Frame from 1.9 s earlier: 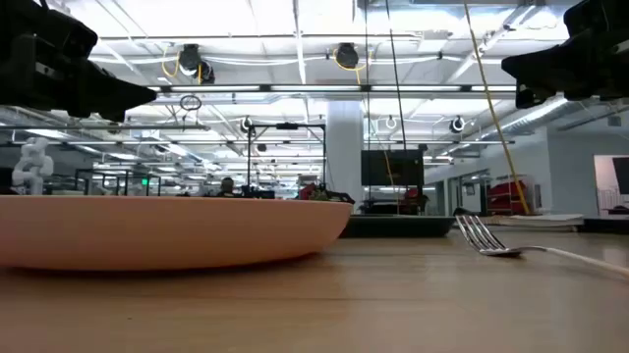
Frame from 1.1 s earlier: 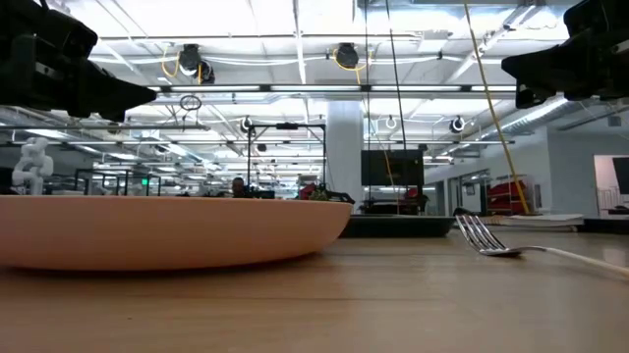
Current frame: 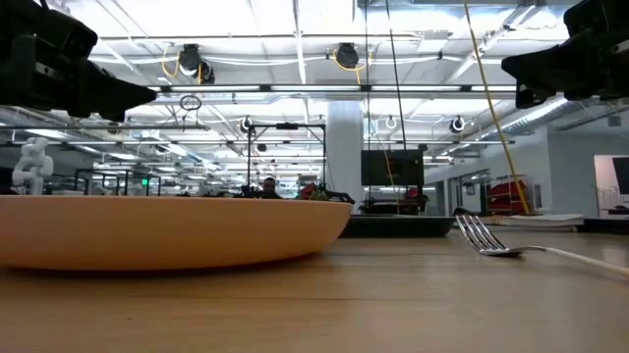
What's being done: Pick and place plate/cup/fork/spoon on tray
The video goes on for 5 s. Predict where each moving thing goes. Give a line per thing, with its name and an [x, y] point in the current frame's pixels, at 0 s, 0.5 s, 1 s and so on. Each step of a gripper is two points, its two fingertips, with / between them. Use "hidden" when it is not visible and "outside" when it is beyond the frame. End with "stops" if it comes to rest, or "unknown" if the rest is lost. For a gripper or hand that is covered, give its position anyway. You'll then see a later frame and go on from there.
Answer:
robot's left gripper: [153, 96]/[152, 96] [153, 96]/[152, 96] [153, 96]/[152, 96] [153, 96]/[152, 96] [154, 89]/[153, 88] [155, 78]/[155, 77] [156, 79]/[155, 78] [157, 81]/[157, 81] [148, 17]/[148, 16] outside outside
robot's right gripper: [509, 63]/[509, 63] [509, 63]/[509, 63] [509, 63]/[509, 63] [509, 63]/[509, 63] [509, 62]/[509, 62] [506, 50]/[506, 50] outside outside outside outside outside

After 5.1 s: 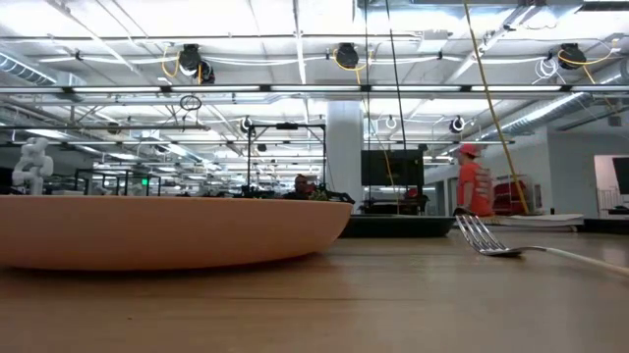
green translucent cup: hidden hidden hidden hidden hidden hidden hidden [591, 75] [518, 101] [452, 115] [386, 128]
robot's left gripper: outside outside outside outside outside outside outside outside outside outside [225, 39]/[224, 39]
robot's right gripper: outside outside outside outside outside outside outside outside [514, 44]/[514, 44] [434, 85]/[434, 85] [376, 99]/[375, 99]

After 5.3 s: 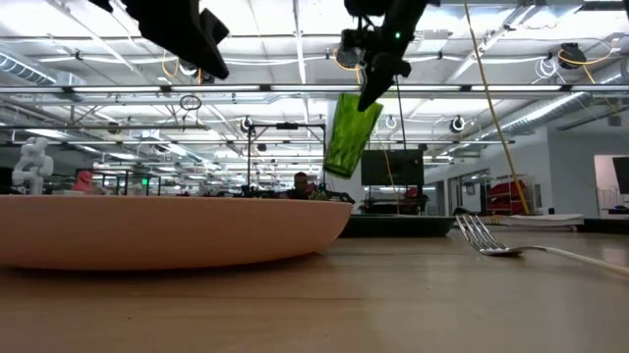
green translucent cup: [351, 135] [371, 178] [383, 176] [394, 175] [400, 176] [401, 180] [401, 184] stops
robot's left gripper: [225, 78]/[224, 77] [221, 95]/[221, 95] [221, 95]/[220, 95] [221, 95]/[221, 95] [234, 85]/[233, 84] [239, 80]/[239, 80] [239, 80]/[239, 80] [239, 80]/[239, 80] [241, 77]/[241, 76] outside outside
robot's right gripper: [364, 107]/[364, 107] [378, 149]/[378, 149] [395, 148]/[395, 148] [408, 148]/[408, 148] [403, 143]/[403, 143] [412, 150]/[412, 150] [403, 152]/[402, 151] [396, 143]/[396, 140] [383, 92]/[387, 92] [408, 67]/[400, 75] [425, 74]/[412, 82]

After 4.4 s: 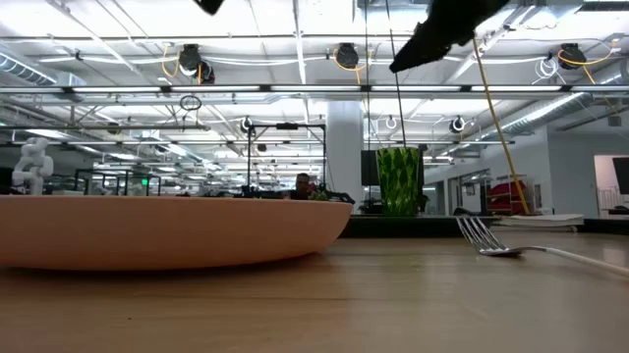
orange plate: [161, 232] [161, 232] [161, 232] [161, 232] [161, 232] [161, 232] [194, 196] [229, 151] [195, 192] [179, 233] [179, 233]
robot's left gripper: outside outside [217, 41]/outside [109, 85]/outside [68, 89]/outside [124, 228]/[37, 255] [123, 186]/[120, 185] [162, 34]/[161, 33] [95, 128]/[89, 127] [96, 178]/[45, 175] [53, 239]/outside
robot's right gripper: [398, 60]/[394, 68] [424, 74]/[411, 81] [436, 79]/[421, 89] [435, 79]/[420, 89] [434, 75]/[421, 89] [443, 70]/[427, 85] [442, 67]/[425, 82] [440, 65]/[422, 79] [443, 64]/[425, 79] stops

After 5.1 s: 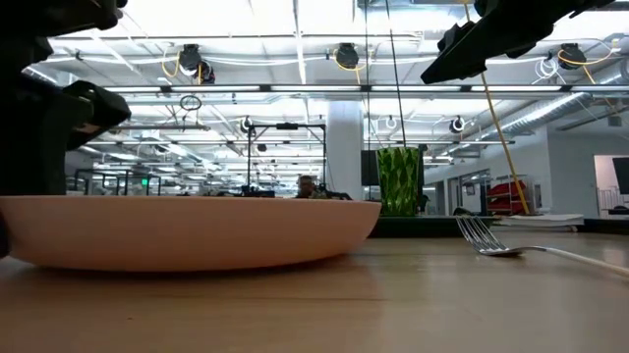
orange plate: [179, 233] [219, 148] [271, 74] [331, 88] [358, 132] [350, 167] [345, 199] [349, 213] stops
robot's left gripper: [51, 249]/outside [42, 201]/[35, 202] [127, 2]/[124, 2] [281, 79]/[280, 79] [349, 120]/[349, 120] [346, 160]/[346, 160] [351, 197]/[351, 197] [352, 210]/[353, 213] [355, 180]/[359, 182] [356, 114]/[356, 109] [253, 165]/[249, 168]
robot's right gripper: [445, 64]/[427, 79] [445, 64]/[427, 79] [446, 64]/[427, 79] [445, 14]/[432, 33] [457, 22]/[447, 36] [458, 18]/[448, 33] [460, 24]/[449, 38] [460, 26]/[449, 39] [463, 33]/[453, 47] [458, 41]/[454, 55] [456, 67]/[462, 92]

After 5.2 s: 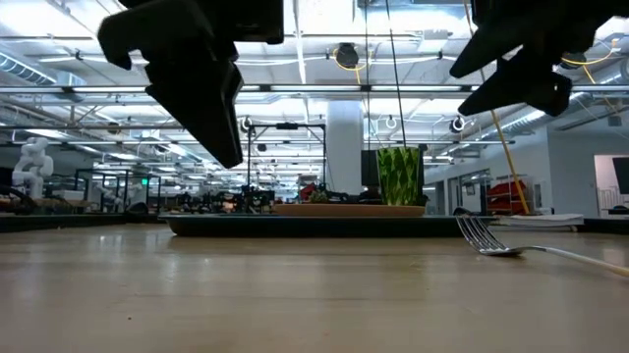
metal fork: [544, 249] [544, 249] [544, 249] [545, 249] [549, 249] [497, 219] [429, 127] [388, 76] [375, 33] [371, 29] [371, 29]
robot's left gripper: [237, 164]/[231, 167] [213, 153]/[199, 155] [214, 139]/[198, 138] [218, 138]/[201, 137] [237, 143]/[223, 144] [262, 155]/[255, 158] [289, 123]/[288, 122] [330, 65]/[338, 60] [349, 48]/[363, 36] [359, 36]/[372, 21] [370, 60]/[388, 41]
robot's right gripper: [459, 78]/[468, 110] [496, 121]/[513, 150] [554, 204]/[575, 214] [530, 254]/[553, 260] [527, 260]/[537, 260] [473, 220]/[473, 220] [406, 117]/[406, 117] [360, 56]/[360, 56] outside outside outside

